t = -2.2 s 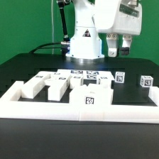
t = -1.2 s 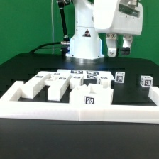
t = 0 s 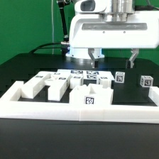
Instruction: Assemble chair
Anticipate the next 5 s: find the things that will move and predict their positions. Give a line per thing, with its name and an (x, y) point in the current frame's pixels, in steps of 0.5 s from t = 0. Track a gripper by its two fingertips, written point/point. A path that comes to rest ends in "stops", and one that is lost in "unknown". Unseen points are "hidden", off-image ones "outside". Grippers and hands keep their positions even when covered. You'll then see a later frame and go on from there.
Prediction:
white chair seat: (91, 96) (91, 96) (91, 96) (91, 96) (92, 96) (92, 96) (102, 97) (115, 97) (124, 99) (133, 101) (138, 102)
gripper: (98, 68)/(126, 68) (100, 73)/(128, 73) (101, 88)/(127, 89) (99, 98)/(125, 99) (107, 98)/(117, 99) (111, 98)/(113, 98) (115, 98)/(116, 98) (131, 97)/(132, 97) (144, 102)/(145, 102) (154, 103)/(156, 103) (146, 99)/(157, 99)

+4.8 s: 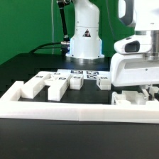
white chair leg: (104, 82) (104, 82) (104, 82) (104, 82) (104, 82) (104, 82) (104, 82) (104, 82) (104, 82) (105, 82) (111, 76)
gripper: (154, 101)/(155, 101) (140, 90)/outside (119, 75)/(145, 75) (99, 74)/(124, 74) (96, 75)/(120, 75) (93, 76)/(116, 76) (95, 79)/(118, 78) (95, 84)/(117, 83) (94, 85)/(115, 84) (101, 85)/(110, 85) (105, 82)/(115, 81)

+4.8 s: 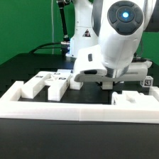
white chair leg: (107, 82) (117, 68) (123, 65) (127, 65) (134, 63) (145, 60) (150, 67) (156, 75) (155, 83) (155, 84) (156, 85)
gripper: (102, 85)/(112, 84) (114, 70)/(125, 69) (116, 71)/(127, 70) (123, 63)/(134, 62) (128, 62)/(140, 62) (137, 54)/(151, 54) (146, 59)/outside (154, 68)/outside (153, 78)/outside (157, 77)/outside (156, 76)/outside

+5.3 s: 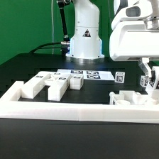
white chair leg: (156, 85) (156, 87) (156, 88) (155, 88) (155, 88) (155, 88) (155, 88) (155, 88) (154, 88) (154, 88) (152, 88)
gripper: (154, 79)/outside (154, 83)/outside (154, 83)/outside (149, 83)/outside (145, 76)/outside (146, 70)/outside (143, 74)/outside (144, 78)/outside (148, 79)/outside (151, 79)/outside (149, 78)/outside

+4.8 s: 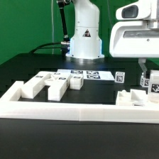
white chair seat: (140, 101) (132, 100) (130, 100) (128, 100) (126, 100) (126, 100) (126, 100) (126, 100) (126, 100) stops
white chair leg: (156, 88) (147, 87) (143, 88) (138, 89) (134, 89) (134, 89) (134, 89) (135, 89) (135, 89) (136, 90) (137, 90)
gripper: (151, 78)/outside (143, 77)/(157, 78) (133, 76)/(144, 78) (126, 75)/(147, 80) (121, 75)/(151, 80) (121, 77)/(152, 80) (122, 79)/(151, 81) (130, 80)/(143, 80) (129, 80)/(143, 81) (131, 80)/(143, 82) (134, 80)/(143, 83)

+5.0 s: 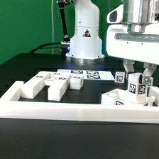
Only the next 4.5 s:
white chair seat: (127, 100) (129, 100) (130, 100) (130, 100) (130, 100) (130, 100) (130, 100) (130, 100) (132, 101) (133, 101)
white chair leg: (137, 90) (141, 90) (145, 91) (145, 91) (145, 91) (144, 91) (143, 91) (143, 91) (144, 91) (146, 91)
gripper: (134, 80)/(143, 83) (138, 80)/(144, 83) (138, 79)/(148, 84) (135, 80)/outside (132, 81)/outside (129, 82)/outside (137, 82)/(150, 82) (137, 82)/(150, 83) (141, 82)/(151, 84) (145, 82)/(149, 84)

